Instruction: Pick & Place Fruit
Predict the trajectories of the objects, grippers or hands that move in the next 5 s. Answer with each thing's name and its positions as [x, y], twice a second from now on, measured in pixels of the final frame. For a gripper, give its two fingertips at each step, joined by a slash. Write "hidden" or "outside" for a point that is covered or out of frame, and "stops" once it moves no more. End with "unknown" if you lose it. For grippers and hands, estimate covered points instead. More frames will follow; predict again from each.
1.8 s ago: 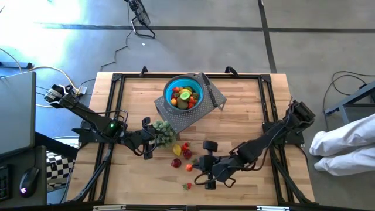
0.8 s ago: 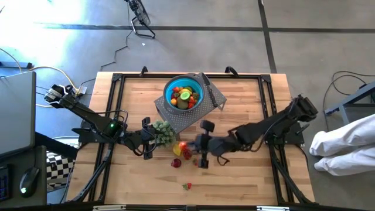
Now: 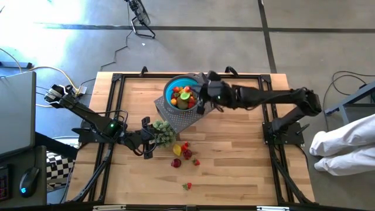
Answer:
robot's right gripper: [191, 90]/[191, 90] [197, 82]/[197, 82] [196, 85]/[196, 85] [195, 86]/[196, 85] [193, 88]/[195, 84] [196, 94]/[196, 91] [198, 111]/[198, 109] [200, 130]/[200, 130] [200, 149]/[200, 149] [198, 162]/[198, 162] [198, 172]/[199, 164]

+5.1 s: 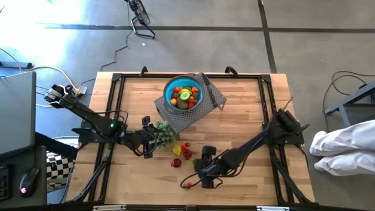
red strawberry: [196, 162] hidden hidden hidden hidden hidden hidden [193, 152] [191, 125] [187, 100] [189, 94]
robot's left gripper: [164, 132]/[165, 141] [164, 132]/[165, 141] [163, 132]/[164, 141] [163, 132]/[164, 141] [163, 132]/[164, 141] [163, 132]/[164, 141] [163, 132]/[164, 141] [163, 132]/[164, 141] [163, 132]/[164, 141] [163, 126]/[164, 136] [162, 122]/[164, 132]
robot's right gripper: [199, 173]/[199, 163] [197, 169]/[198, 159] [196, 167]/[197, 157] [195, 167]/[196, 158] [195, 168]/[196, 158] [195, 166]/[196, 160] [195, 167]/[195, 161] [193, 153]/[193, 146] [193, 127]/[194, 120] [187, 103]/[189, 96] [187, 86]/[189, 80]

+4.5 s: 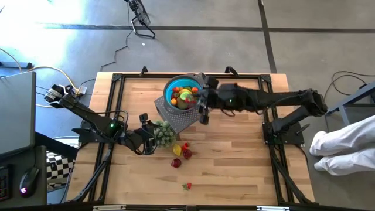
red strawberry: [187, 100] [189, 94] [191, 88] stops
robot's left gripper: [163, 126]/[164, 136] [162, 122]/[164, 132] [162, 122]/[164, 131] [162, 122]/[164, 131] [162, 123]/[164, 132] [164, 123]/[167, 132] [166, 126]/[168, 136] [166, 127]/[168, 136] [167, 132]/[168, 142] [168, 139]/[168, 149] [172, 144]/[172, 154]
robot's right gripper: [187, 103]/[189, 96] [187, 86]/[189, 80] [189, 86]/[191, 80] [191, 88]/[193, 82] [191, 88]/[193, 81] [194, 107]/[194, 102] [195, 127]/[194, 124] [199, 142]/[199, 142] [191, 153]/[191, 153] [192, 152]/[192, 152] [199, 147]/[199, 146]

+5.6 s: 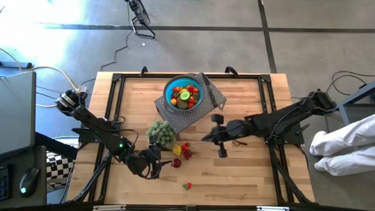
robot's left gripper: [172, 151]/[173, 161] [173, 153]/[173, 163] [173, 154]/[173, 164] [174, 151]/[175, 163] [175, 152]/[177, 165] [176, 155]/[178, 167] [177, 156]/[179, 168] [177, 157]/[179, 169] [178, 158]/[179, 168] [180, 161]/[181, 169] [185, 161]/[185, 170]
robot's right gripper: [202, 140]/[202, 140] [207, 135]/[207, 135] stops

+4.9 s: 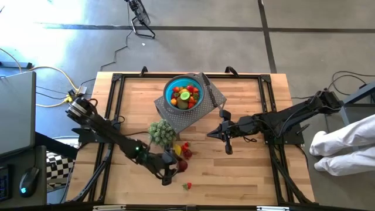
dark red plum: [182, 165] [182, 140] [183, 114] [179, 92] [176, 84] [176, 85] hidden hidden [172, 94] stops
robot's left gripper: [185, 162]/[185, 171] [180, 144]/[181, 154] [182, 110]/[185, 120] [177, 84]/[182, 91] [175, 82]/[180, 88] [174, 83]/[181, 90] [174, 83]/[180, 89] [177, 89]/[178, 90] [176, 99]/[176, 99] [167, 132]/[167, 133] [165, 148]/[165, 148]

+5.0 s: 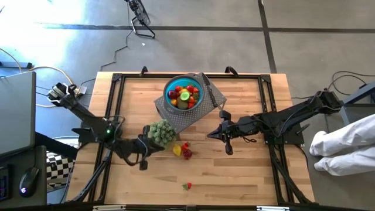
robot's left gripper: [165, 148]/[165, 148] [165, 156]/[165, 156] [168, 150]/[168, 150] [173, 150]/[173, 150] [180, 156]/[180, 156] [178, 159]/[178, 159] [179, 161]/[179, 161] [177, 157]/[181, 159] [174, 153]/[185, 157] [171, 151]/[183, 154] [171, 149]/[183, 152]
robot's right gripper: [207, 136]/[207, 136] [212, 135]/[212, 135] [224, 134]/[224, 134] [231, 132]/[231, 132] [230, 132]/[230, 132] [229, 134]/[229, 134] stops

